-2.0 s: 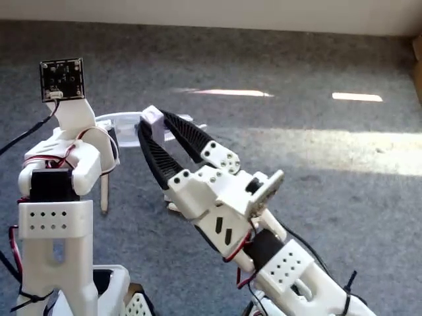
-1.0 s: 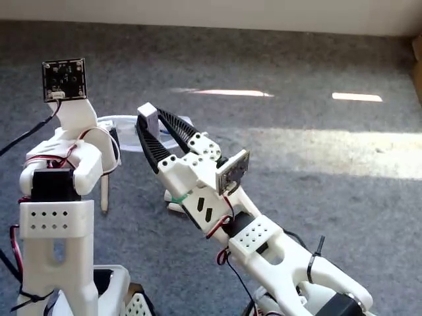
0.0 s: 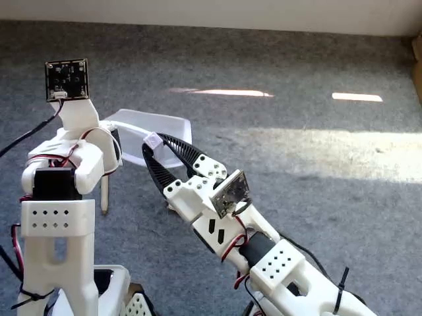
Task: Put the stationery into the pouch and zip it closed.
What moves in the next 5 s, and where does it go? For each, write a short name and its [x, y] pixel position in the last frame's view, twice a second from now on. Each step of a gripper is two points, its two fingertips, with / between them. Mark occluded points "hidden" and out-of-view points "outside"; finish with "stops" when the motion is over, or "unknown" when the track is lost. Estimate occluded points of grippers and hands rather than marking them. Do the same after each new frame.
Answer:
translucent zipper pouch: [147, 138] [147, 131] [147, 130] [146, 130] [146, 129] [146, 128] [140, 127] [116, 126] [110, 126] stops
pale purple eraser: [154, 146] [152, 137] [145, 134] [138, 131] [134, 127] [132, 124] [132, 123] hidden hidden hidden hidden
left gripper: [102, 132]/[107, 129] [101, 131]/[106, 128] [101, 131]/[106, 128] [100, 130]/[106, 128] [100, 130]/[105, 128] [100, 130]/[105, 128] [95, 131]/[100, 128] [72, 133]/[77, 129] [67, 134]/[72, 131] stops
right gripper: [144, 144]/[158, 134] [146, 146]/[163, 129] [152, 138]/[165, 126] [158, 130]/[167, 123] [156, 125]/[163, 120] [160, 118]/[168, 114] [194, 124]/[202, 121] [194, 158]/[203, 154] [180, 189]/[190, 182] [182, 195]/[193, 185] [183, 202]/[195, 189]

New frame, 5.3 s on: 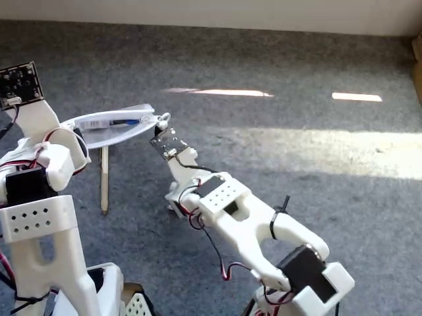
translucent zipper pouch: [110, 126] [110, 126] [110, 126] [110, 126] [110, 126] [113, 126] [118, 126] stops
green and white glue stick: [190, 199] hidden [222, 192] [227, 193] [228, 195] [227, 191] [223, 169] [216, 151] [207, 146] [197, 140] [188, 137]
left gripper: [67, 134]/[72, 131] [67, 134]/[72, 131] [67, 134]/[72, 131] [67, 134]/[72, 131] [67, 134]/[72, 131] [69, 134]/[74, 131] [74, 133]/[79, 130] stops
right gripper: [185, 205]/[196, 191] [202, 199]/[214, 188] [215, 196]/[229, 188] [220, 197]/[233, 189] [220, 201]/[234, 192] [219, 194]/[233, 185] [215, 172]/[230, 165] [208, 157]/[223, 150] [197, 149]/[215, 144] [187, 142]/[206, 138] [177, 136]/[198, 133]

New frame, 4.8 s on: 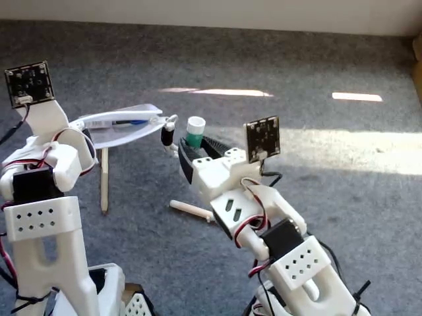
green and white glue stick: [193, 140] [182, 133] [175, 127] [169, 121] [142, 112] [133, 125] [136, 137] [126, 136] stops
right gripper: [182, 140]/[202, 138] [170, 130]/[192, 127] [163, 122]/[185, 119] [158, 117]/[181, 114] [131, 109]/[153, 105] [121, 125]/[143, 118] [120, 129]/[137, 116] [128, 139]/[145, 124] [145, 158]/[163, 144] [166, 186]/[184, 173] [181, 211]/[197, 197]

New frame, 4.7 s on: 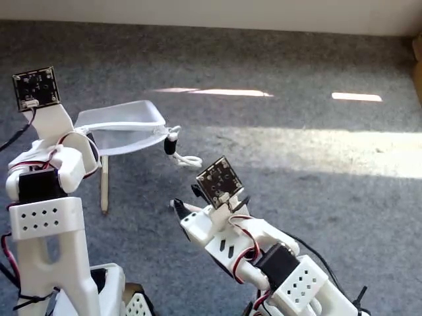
pastel pink and blue pen: [214, 216] [214, 216] [214, 216] [214, 214] [214, 214] [214, 215] [213, 221] [213, 236] [218, 242] hidden hidden
right gripper: [175, 200]/[193, 186] [185, 218]/[200, 203] [188, 224]/[204, 208] [194, 224]/[208, 206] [194, 221]/[207, 204] [194, 220]/[207, 204] [200, 228]/[213, 213] [207, 236]/[216, 228] [211, 243]/[218, 236] stops

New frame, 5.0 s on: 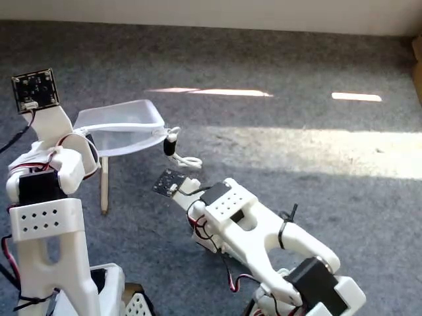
translucent zipper pouch: [120, 128] [120, 128] [121, 128] [121, 128] [121, 128] [139, 123] [148, 124] [146, 125] [144, 127] stops
green and white glue stick: [125, 136] [125, 136] [125, 136] [125, 136] [126, 136] [149, 126] [158, 130] [155, 132] stops
pastel pink and blue pen: hidden [205, 230] [190, 228] [166, 194] [144, 172] [177, 165] [193, 158] [207, 153] [191, 139] [167, 122] [155, 134]
left gripper: [78, 138]/[83, 134] [78, 138]/[83, 134] [78, 138]/[84, 135] [78, 139]/[84, 136] [79, 138]/[84, 135] [92, 125]/[97, 122] [100, 118]/[105, 116] [98, 120]/[103, 118] stops
right gripper: [211, 242]/[218, 236] [197, 231]/[207, 223] [178, 226]/[191, 217] [154, 191]/[167, 180] [135, 166]/[151, 157] [173, 162]/[186, 151] [192, 157]/[201, 146] [207, 153]/[216, 143] [191, 137]/[201, 128] [166, 117]/[177, 109] [154, 132]/[164, 123]

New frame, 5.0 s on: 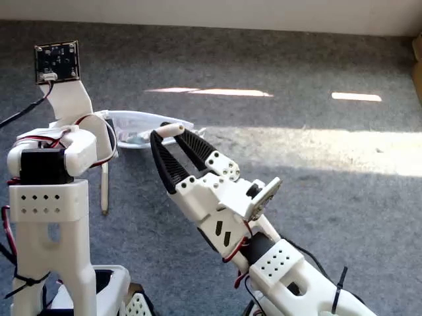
translucent zipper pouch: [144, 130] [144, 128] [118, 123] [93, 118] [66, 114] [33, 118] [11, 129] [3, 139] [4, 147] stops
green and white glue stick: [156, 134] [156, 132] hidden hidden hidden hidden [15, 120] hidden hidden hidden hidden
pastel pink and blue pen: [155, 134] [138, 137] [111, 128] [83, 120] [53, 113] [20, 119] [5, 129] hidden hidden hidden hidden
left gripper: [96, 123]/[102, 120] [96, 123]/[101, 120] [66, 125]/[72, 122] [37, 126]/[43, 123] [13, 128]/[20, 124] outside outside outside outside outside outside
right gripper: [154, 132]/[164, 123] [159, 138]/[177, 122] [190, 128]/[208, 117] [221, 119]/[238, 112] [245, 113]/[261, 110] [235, 118]/[251, 117] [195, 128]/[212, 126] [124, 143]/[142, 135] [93, 154]/[111, 145] [86, 167]/[104, 157] [92, 173]/[105, 166]

